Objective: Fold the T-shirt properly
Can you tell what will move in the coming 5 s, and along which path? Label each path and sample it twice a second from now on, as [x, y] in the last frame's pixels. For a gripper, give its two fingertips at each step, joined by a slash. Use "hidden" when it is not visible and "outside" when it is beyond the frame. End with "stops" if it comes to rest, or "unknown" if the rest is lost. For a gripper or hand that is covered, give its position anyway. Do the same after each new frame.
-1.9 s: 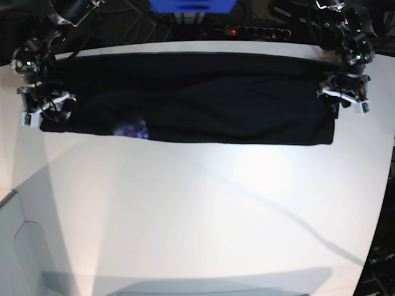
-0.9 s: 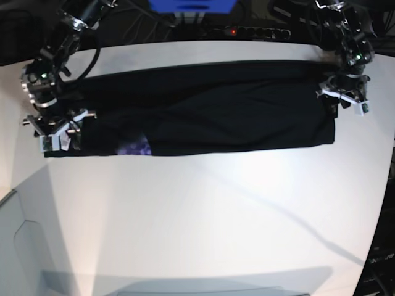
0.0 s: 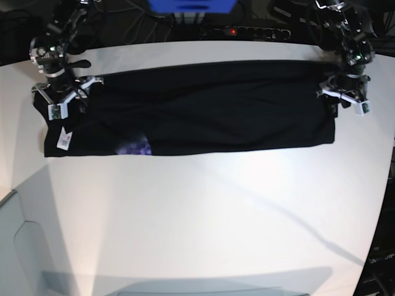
black T-shirt: [190, 109] [190, 109] [190, 109] [190, 109] [194, 115] [175, 116] [151, 118] [145, 117] stops
robot's left gripper: [343, 107]/[329, 112] [351, 113]/[337, 117] [345, 109]/[325, 117] [331, 107]/[325, 110] [347, 130]/[345, 131] [290, 139]/[288, 139] [177, 136]/[175, 135] [156, 130]/[154, 128] [150, 135]/[134, 119] [202, 148]/[174, 129] [164, 135]/[156, 128]
robot's right gripper: [86, 110]/[70, 112] [88, 116]/[73, 117] [88, 116]/[73, 117] stops

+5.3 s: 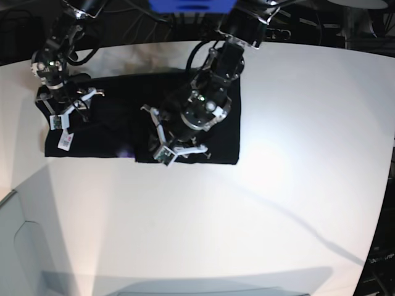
black T-shirt: [143, 117] [143, 117] [143, 117] [143, 117] [143, 117] [143, 117] [143, 117] [146, 117] [156, 118] [169, 119] [183, 119]
robot's left gripper: [162, 152]/[153, 145] [162, 144]/[153, 138] [129, 96]/[123, 87] [154, 107]/[147, 98] [258, 128]/[248, 124] [264, 129]/[254, 125] [264, 129]/[254, 125] [264, 127]/[254, 123] [265, 126]/[255, 122] [268, 119]/[259, 117] [261, 132]/[252, 131]
robot's right gripper: [90, 118]/[75, 119] [88, 121]/[73, 122] [83, 127]/[67, 129] [56, 141]/[40, 140] [54, 125]/[40, 123] [48, 138]/[31, 135] [64, 129]/[46, 127] [62, 123]/[45, 121] [72, 124]/[68, 124] [67, 131]/[64, 131] [119, 143]/[116, 144]

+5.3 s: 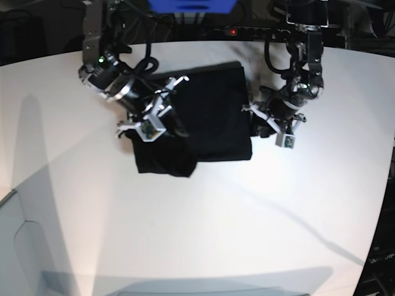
black T-shirt: [191, 119] [201, 117] [204, 117] [204, 117] [205, 116] stops
robot's left gripper: [261, 135]/[252, 133] [261, 135]/[253, 133] [279, 131]/[270, 131] [331, 126]/[323, 128] [338, 124]/[329, 127] [338, 125]/[330, 127] [354, 118]/[343, 123] [301, 104]/[284, 112] [262, 102]/[256, 104] [258, 91]/[257, 91] [256, 84]/[255, 85]
robot's right gripper: [183, 134]/[179, 136] [233, 127]/[231, 130] [237, 128]/[233, 132] [238, 143]/[223, 158] [198, 125]/[184, 137] [241, 72]/[233, 90] [232, 98]/[221, 115] [189, 129]/[174, 143] [174, 133]/[159, 146] [174, 130]/[159, 142] [175, 135]/[160, 147]

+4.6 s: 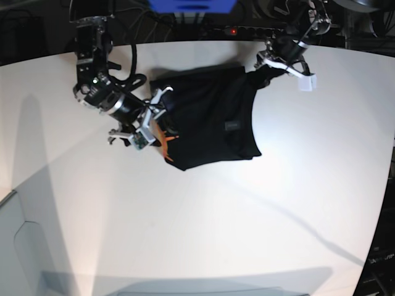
black T-shirt: [206, 115] [206, 113] [206, 113] [206, 113] [206, 112] [206, 113] [206, 113] [206, 113] [206, 113] [200, 118] [177, 119]
robot's left gripper: [257, 87]/[256, 88] [255, 82]/[254, 82] [255, 84]/[254, 85] [254, 81]/[253, 82] [254, 81]/[254, 81] [261, 95]/[260, 95] [258, 80]/[257, 80] [272, 78]/[254, 83] [265, 110]/[249, 117] [240, 123]/[237, 124] [199, 155]/[197, 152]
robot's right gripper: [175, 130]/[160, 143] [175, 135]/[160, 148] [183, 150]/[170, 161] [185, 160]/[185, 160] [186, 157]/[185, 158] [169, 158]/[168, 159] [170, 125]/[169, 125] [167, 141]/[166, 142] [119, 149]/[118, 149] [79, 147]/[78, 148] [52, 142]/[51, 143]

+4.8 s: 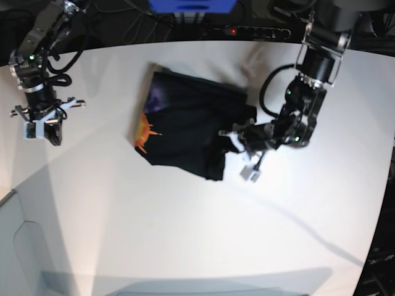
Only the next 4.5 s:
black T-shirt: [194, 123] [152, 114] [141, 115] [145, 116] stops
robot's left gripper: [220, 144]/[217, 144] [154, 149]/[153, 145] [133, 144]/[134, 139] [136, 201]/[135, 173] [294, 214]/[271, 197] [350, 96]/[327, 92] [324, 46]/[317, 44] [300, 3]/[300, 3] outside outside
robot's right gripper: [60, 144]/[59, 144] [39, 138]/[38, 138] [35, 134]/[34, 134] [36, 135]/[35, 135] [56, 109]/[55, 109] [91, 98]/[90, 98] [81, 85]/[80, 85] [71, 25]/[70, 25] outside outside

